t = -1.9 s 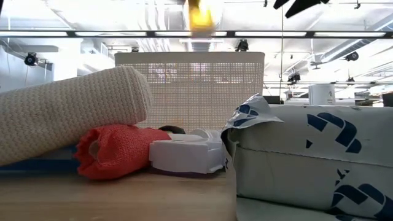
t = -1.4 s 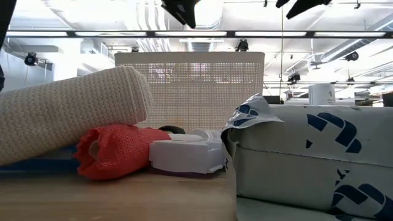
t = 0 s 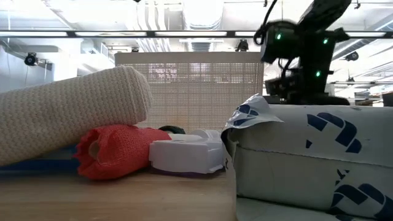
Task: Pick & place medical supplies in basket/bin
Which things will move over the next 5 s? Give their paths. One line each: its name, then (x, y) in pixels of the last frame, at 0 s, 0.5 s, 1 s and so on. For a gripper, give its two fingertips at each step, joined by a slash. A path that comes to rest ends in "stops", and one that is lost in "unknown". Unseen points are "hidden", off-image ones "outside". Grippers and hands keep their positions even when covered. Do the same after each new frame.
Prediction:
robot's left gripper: outside (137, 0)/outside (136, 1)/outside outside outside outside outside outside stops
robot's right gripper: (303, 144)/(291, 135) (302, 151)/(295, 146) (295, 118)/(294, 118) (227, 25)/(228, 27) (211, 62)/(219, 67) (229, 24)/(236, 34) (300, 22)/(292, 34) (384, 81)/(351, 87) (384, 140)/(358, 133) (376, 146)/(359, 142) (302, 35)/(299, 42)

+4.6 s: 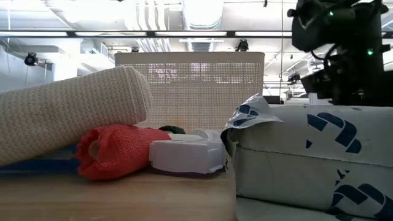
beige bandage roll: (72, 114) (72, 114) (72, 114) (74, 114) (77, 115) (80, 115) hidden (163, 9) hidden hidden hidden
red bandage roll: (120, 151) (120, 151) (120, 151) (124, 151) (131, 152) (139, 152) (142, 149) stops
white and purple box: (187, 157) (187, 157) (187, 157) (193, 157) (203, 157) (213, 158) (208, 157) stops
paper package with blue logos: (312, 161) (312, 161) (312, 161) (314, 161) (318, 160) (322, 160) stops
robot's left gripper: outside outside (115, 11)/outside (82, 67)/(82, 52) (75, 60)/(37, 16) (98, 135)/(79, 128) (118, 54)/(117, 49) outside (169, 37)/(178, 35) outside outside
robot's right gripper: (371, 143)/(359, 140) outside/(271, 8) (207, 37)/(213, 46) (211, 11)/(218, 28) outside/(250, 5) outside/(251, 7) outside outside/(299, 5) (323, 54)/(323, 69) (282, 121)/(316, 132) (285, 147)/(305, 150)

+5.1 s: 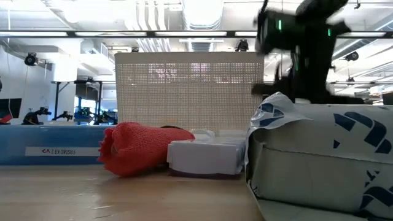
white mesh basket: (190, 96) (190, 96) (190, 96) (190, 96) (190, 96) (190, 96) (190, 96) (192, 96) (198, 96) stops
dark green bandage roll: (171, 138) (171, 138) (171, 138) (171, 138) (168, 138) (165, 138) (165, 138) (165, 138) (165, 138) (164, 138) (160, 138)
small white and blue bottle: (200, 137) (200, 137) (200, 137) (200, 137) (197, 135) (195, 135) (197, 138) (199, 138) (199, 138) (198, 136) (193, 129)
robot's left gripper: outside (119, 7)/outside (153, 35)/(157, 14) (188, 101)/(207, 91) (195, 130)/(219, 131) (172, 119)/(196, 123) (179, 133)/(204, 135) (199, 123)/(210, 128) (214, 116)/(208, 125) (216, 129)/(205, 139) (198, 142)/(190, 151)
robot's right gripper: (286, 140)/(302, 142) (239, 10)/(251, 24) (246, 31)/(259, 48) (285, 24)/(301, 35) (305, 33)/(320, 43) (308, 32)/(322, 42) (307, 32)/(321, 42) (308, 34)/(323, 44) (307, 37)/(324, 47) (311, 47)/(329, 56) (307, 44)/(326, 54)

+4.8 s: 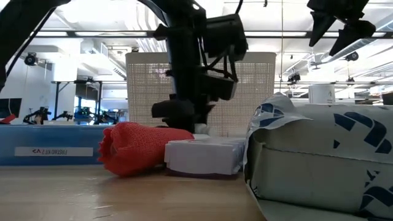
white mesh basket: (201, 96) (201, 96) (201, 96) (201, 96) (193, 96) (180, 96) (167, 96) stops
small white and blue bottle: (195, 134) (188, 118) (200, 24) hidden hidden hidden hidden hidden hidden hidden hidden
white gauze roll: (242, 136) (242, 136) (242, 136) (242, 136) (242, 136) (242, 136) (242, 136) (242, 136) (244, 97) (249, 34) hidden
robot's left gripper: (201, 141)/(191, 151) (197, 125)/(193, 129) outside (189, 53)/(198, 54) (157, 42)/(165, 43) (122, 31)/(134, 25) (111, 7)/outside (111, 7)/outside (114, 10)/(122, 1) (121, 13)/(130, 5) (122, 16)/outside
robot's right gripper: (311, 47)/(329, 56) (305, 41)/(323, 53) (296, 22)/(307, 41) (307, 35)/(320, 54) (261, 65)/(282, 80) (256, 64)/(270, 74) (255, 111)/(259, 114) (233, 134)/(239, 133) (239, 144)/(243, 142) (238, 41)/(243, 47) (194, 45)/(199, 56)

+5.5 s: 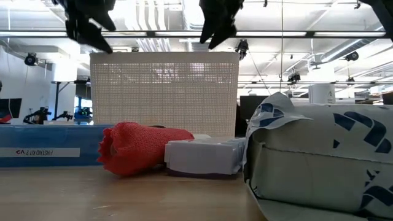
white mesh basket: (164, 96) (177, 96) (185, 96) stops
dark green bandage roll: (157, 138) (157, 138) (157, 138) (157, 138) (156, 138) (155, 138) (153, 137) (184, 62) (189, 32) hidden hidden
robot's left gripper: (113, 52)/(116, 34) (125, 78)/(120, 73) (128, 49)/(118, 52) (160, 81)/(142, 91) (166, 117)/(147, 127) (164, 130)/(147, 136) (162, 136)/(148, 141) (189, 68)/(181, 67) (196, 8)/(199, 9) (181, 35)/(189, 39) (165, 0)/outside
robot's right gripper: (202, 42)/(210, 49) (232, 20)/(238, 28) (256, 16)/(262, 26) (273, 21)/(278, 32) (272, 19)/(277, 31) (272, 20)/(277, 31) (271, 19)/(277, 31) (271, 19)/(277, 31) (271, 19)/(277, 31) (305, 31)/(296, 43) (319, 83)/(285, 83)

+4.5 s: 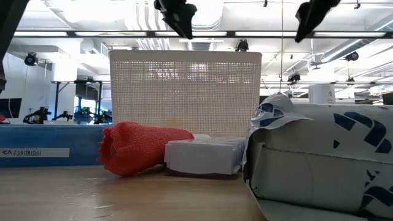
robot's left gripper: (181, 35)/(189, 39) (165, 0)/outside (142, 5)/outside (136, 11)/outside (137, 11)/outside (139, 9)/outside (138, 7)/outside (139, 7)/outside (139, 7)/outside (136, 8)/outside (125, 25)/(133, 13)
robot's right gripper: (305, 31)/(296, 43) (319, 83)/(285, 83) (314, 138)/(272, 131) (290, 146)/(258, 138) (280, 131)/(271, 130) outside/(234, 1) outside/(224, 1) (279, 4)/(265, 14) (328, 34)/(297, 48) (331, 88)/(284, 91) (317, 121)/(270, 114)

